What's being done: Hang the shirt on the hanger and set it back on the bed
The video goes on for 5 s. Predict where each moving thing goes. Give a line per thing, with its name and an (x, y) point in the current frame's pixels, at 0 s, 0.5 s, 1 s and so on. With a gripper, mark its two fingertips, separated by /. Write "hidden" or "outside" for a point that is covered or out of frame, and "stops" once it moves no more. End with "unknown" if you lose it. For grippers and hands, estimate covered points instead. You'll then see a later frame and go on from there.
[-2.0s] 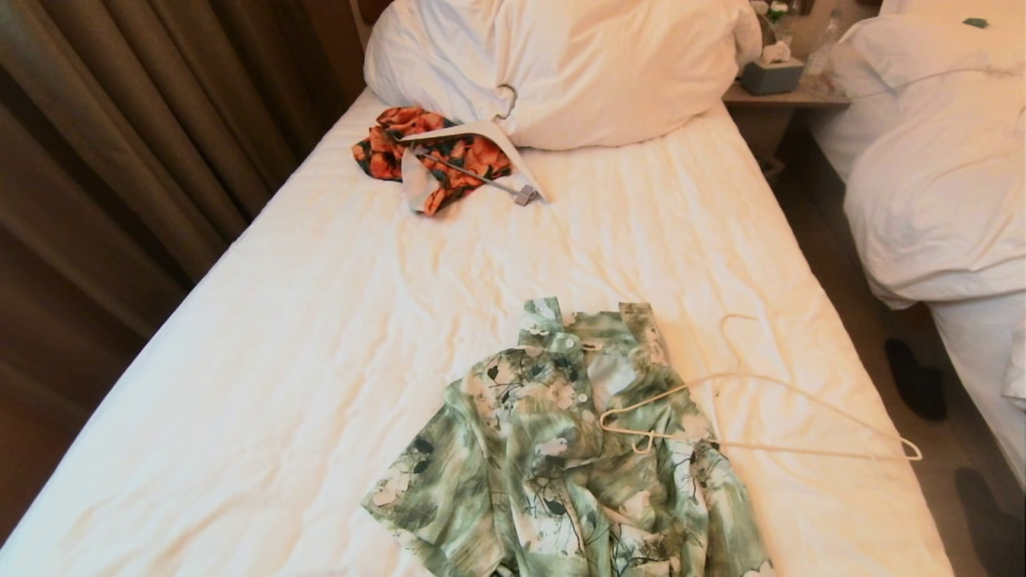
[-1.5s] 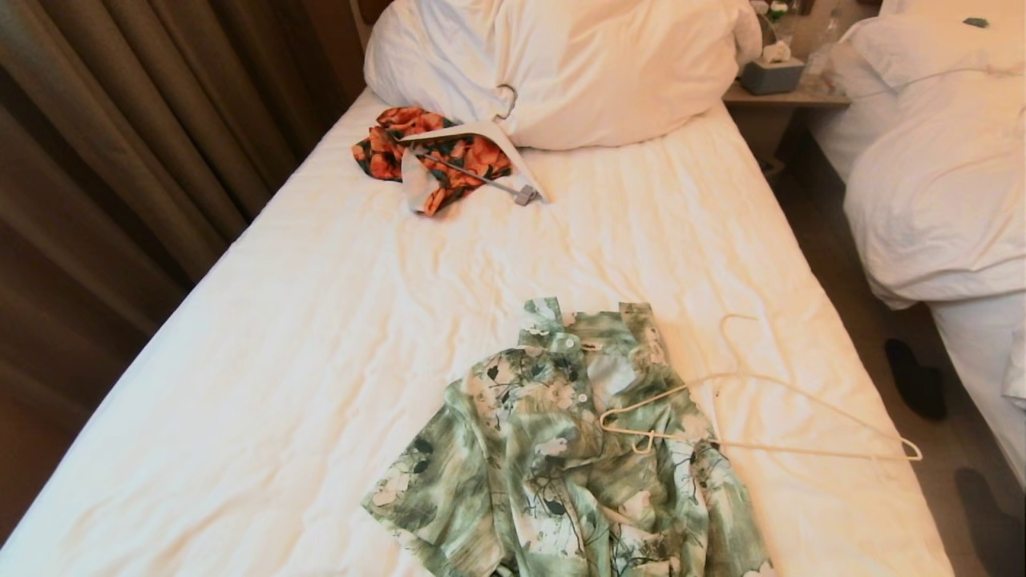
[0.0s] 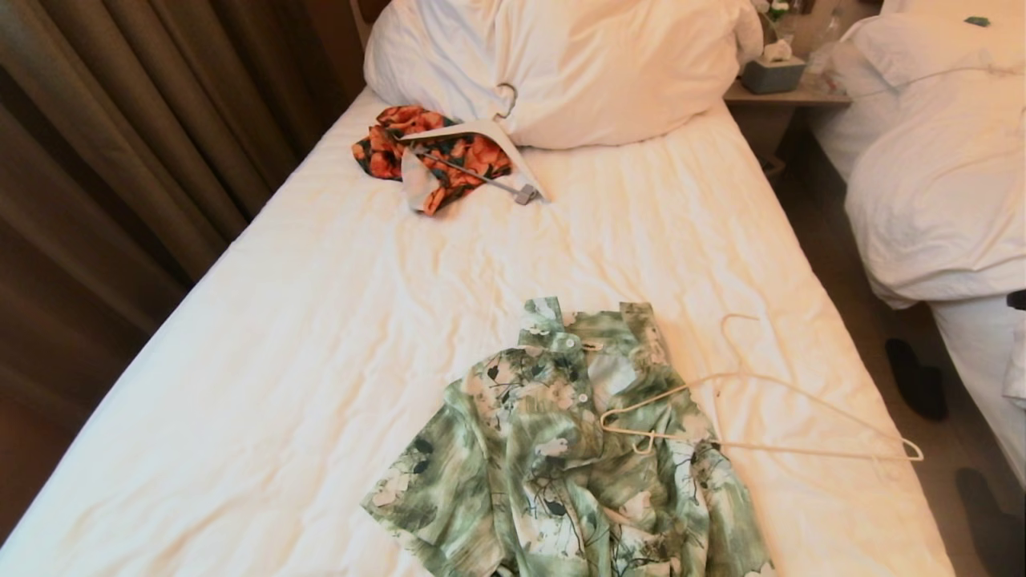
thin cream wire hanger: (750, 407) (750, 407) (750, 407) (750, 407) (750, 409) (749, 410) (749, 410) (750, 410) (759, 406) (784, 395) (826, 372)
robot's right gripper: (1015, 304)/(1017, 305) (938, 368)/(939, 368) (859, 384)/(859, 384) (806, 389)/(815, 397) (786, 405)/(793, 410) (786, 416)/(791, 420) (765, 419)/(772, 419) (764, 421)/(767, 421) (773, 415)/(773, 415) (804, 400)/(804, 400) (852, 374)/(852, 374)

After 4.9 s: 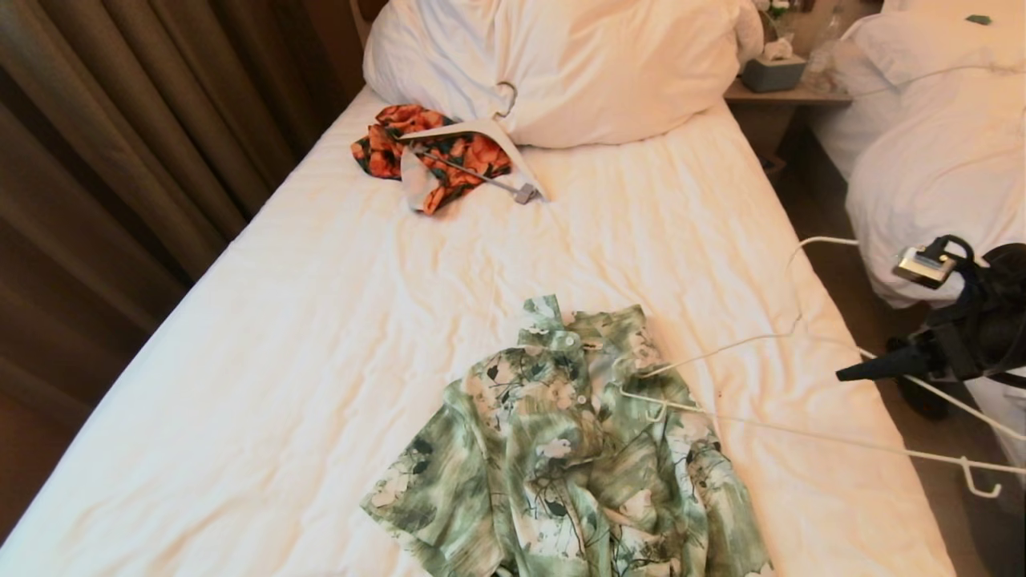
thin cream wire hanger: (818, 380) (851, 351) (874, 324) (871, 309) (853, 325) (847, 309) (853, 284) (877, 250) (885, 250) stops
robot's left gripper: outside outside outside outside outside outside (219, 492)/(221, 492) (413, 373)/(414, 373) (534, 369)/(549, 374) (541, 332)/(589, 349) (516, 308)/(572, 326)
robot's right gripper: (839, 382)/(839, 382) (882, 360)/(881, 360) (914, 343)/(913, 342) (908, 331)/(906, 329) (879, 349)/(877, 347) (865, 341)/(863, 339) (882, 316)/(880, 313) (910, 284)/(908, 282) (915, 279)/(913, 277) (921, 278)/(919, 276) (926, 276)/(925, 274)

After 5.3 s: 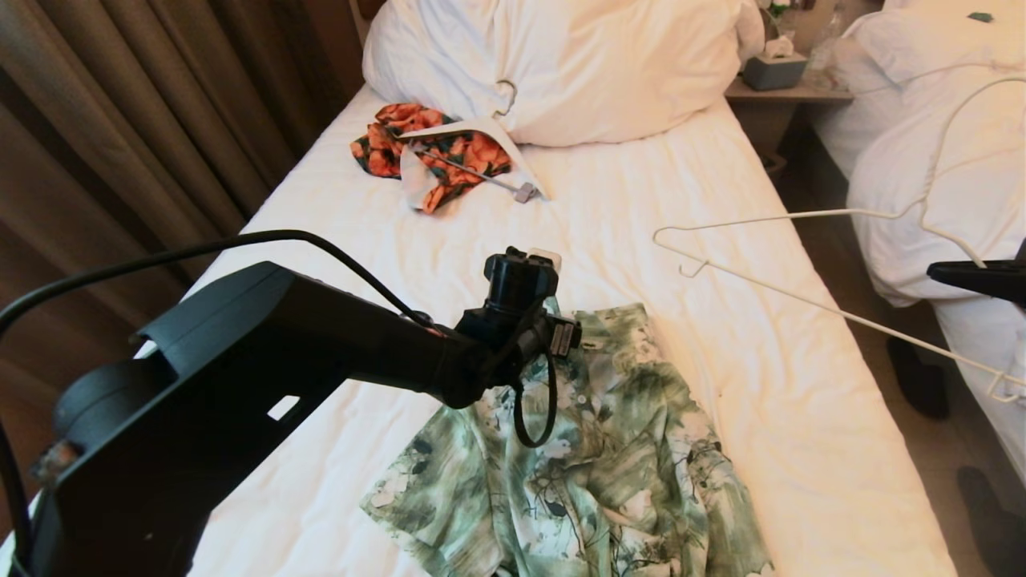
green floral shirt: (571, 458) (571, 458) (571, 457) (571, 449) (573, 438) (579, 435) (586, 431) (587, 428) (580, 424) stops
thin cream wire hanger: (891, 247) (900, 246) (896, 248) (852, 262) (797, 277) (769, 277) (740, 276) (722, 275) stops
robot's left gripper: (518, 308)/(577, 326) (520, 315)/(566, 328) (534, 315)/(535, 315) (520, 287)/(522, 287) (533, 242)/(535, 242) (538, 231)/(540, 232) (573, 218)/(576, 219) (617, 186)/(620, 186) (678, 211)/(681, 211) (758, 214)/(761, 215) (826, 201)/(830, 202)
robot's right gripper: (927, 277)/(925, 275) (933, 276)/(932, 274) (936, 276)/(934, 275) (894, 287)/(892, 285) (819, 311)/(817, 309) (787, 315)/(785, 313) (759, 303)/(757, 301) (748, 291)/(745, 288) (752, 280)/(750, 277) (739, 290)/(737, 287) (724, 296)/(722, 294)

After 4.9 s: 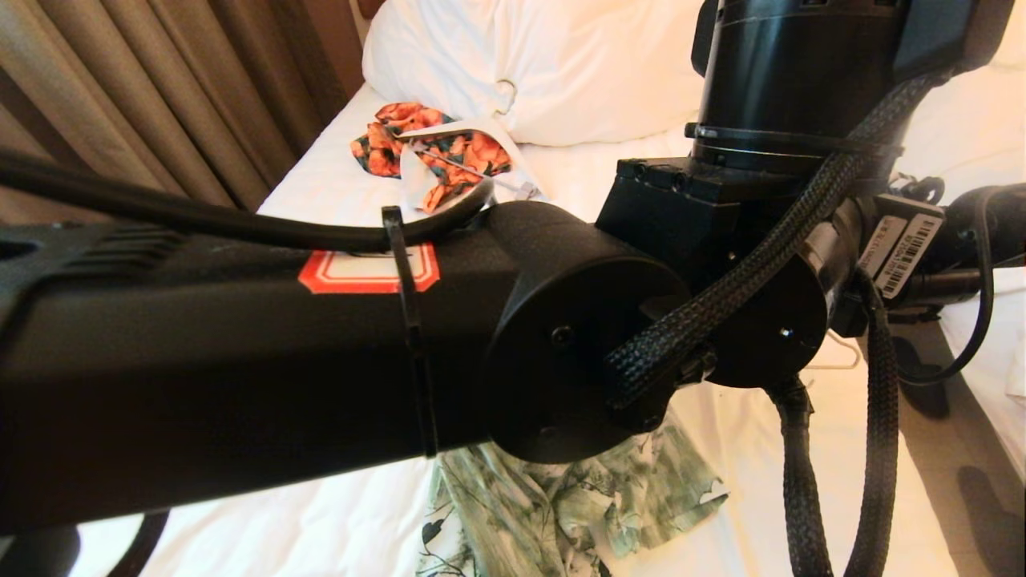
green floral shirt: (580, 417) (580, 417) (580, 417) (577, 411) (574, 403) (574, 396) (574, 392) (571, 391) (571, 393) (562, 397) (543, 406)
thin cream wire hanger: (715, 274) (720, 276) (722, 276) (725, 276) (726, 276) (728, 274) (729, 274) (728, 276) (726, 276) (704, 276) (684, 278)
robot's left gripper: (823, 203)/(826, 204) (841, 210)/(844, 212) (805, 199)/(883, 228) (753, 252)/(869, 314) (714, 288)/(841, 368) (643, 302)/(713, 343) (584, 288)/(586, 289) (599, 254)/(633, 284) (613, 236)/(674, 291) (597, 228)/(665, 287) (581, 248)/(651, 312)
robot's right gripper: (725, 296)/(723, 293) (720, 304)/(718, 302) (728, 306)/(725, 304) (740, 304)/(738, 301) (747, 299)/(745, 296) (754, 294)/(751, 292) (754, 294)/(752, 291) (754, 294)/(752, 291) (753, 294)/(751, 292) (734, 294)/(732, 291) (714, 304)/(712, 301)

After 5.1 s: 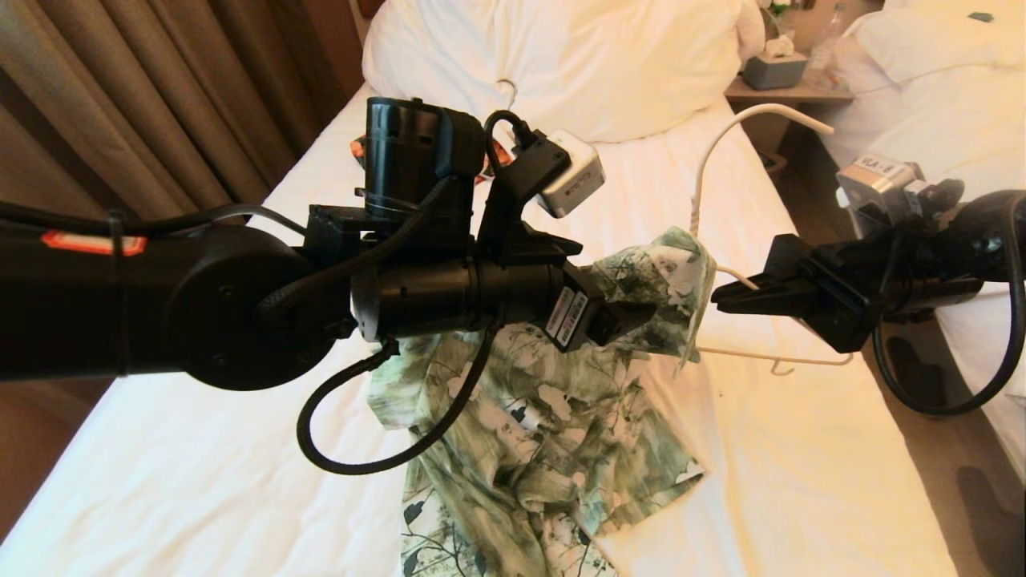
green floral shirt: (540, 407) (515, 413) (484, 433) (493, 433) (489, 433) (493, 430) (491, 428) (483, 425) (476, 417) (469, 408) (464, 399)
thin cream wire hanger: (681, 279) (653, 288) (641, 298) (640, 295) (632, 295) (616, 290) (596, 279) (576, 271) (560, 245) (544, 220) (530, 198)
robot's left gripper: (581, 249)/(651, 314) (586, 262)/(650, 327) (598, 312)/(603, 318) (589, 298)/(594, 304) (587, 302)/(592, 308) (583, 305)/(588, 311) (571, 304)/(576, 309) (560, 304)/(564, 309) (547, 283)/(552, 288) (529, 261)/(534, 266) (514, 243)/(520, 247)
robot's right gripper: (712, 306)/(710, 302) (691, 324)/(687, 319) (683, 317)/(679, 313) (685, 315)/(681, 310) (678, 307)/(674, 303) (694, 328)/(665, 292) (792, 304)/(728, 264) (865, 281)/(797, 266) (848, 338)/(820, 337) (792, 375)/(792, 375) (667, 389)/(671, 389)

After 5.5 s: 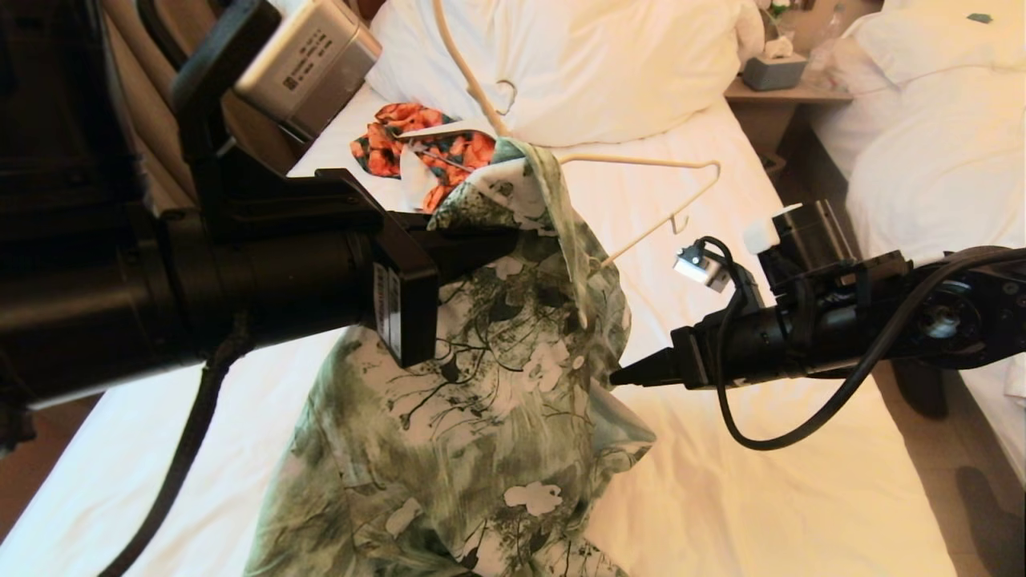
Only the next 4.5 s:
green floral shirt: (459, 391) (452, 388) (447, 380) (455, 371) (469, 376) (471, 388) (474, 380) (478, 371) (475, 365) (466, 357)
thin cream wire hanger: (516, 178) (509, 170) (503, 159) (490, 153) (486, 163) (498, 165) (503, 153) (505, 140) (502, 130) (499, 118)
robot's left gripper: (506, 235)/(511, 239) (500, 231)/(505, 235) (496, 218)/(502, 222) (478, 222)/(483, 226) (476, 230)/(481, 233) (495, 232)/(500, 234) (501, 217)/(506, 220) (500, 208)/(506, 211) (496, 197)/(502, 199) (493, 187)/(499, 189)
robot's right gripper: (611, 385)/(643, 384) (558, 375)/(602, 368) (561, 361)/(571, 360) (608, 308)/(609, 308) (657, 283)/(657, 284) (662, 281)/(662, 281) (628, 320)/(645, 330) (603, 308)/(643, 319) (572, 306)/(609, 306) (551, 325)/(587, 317)

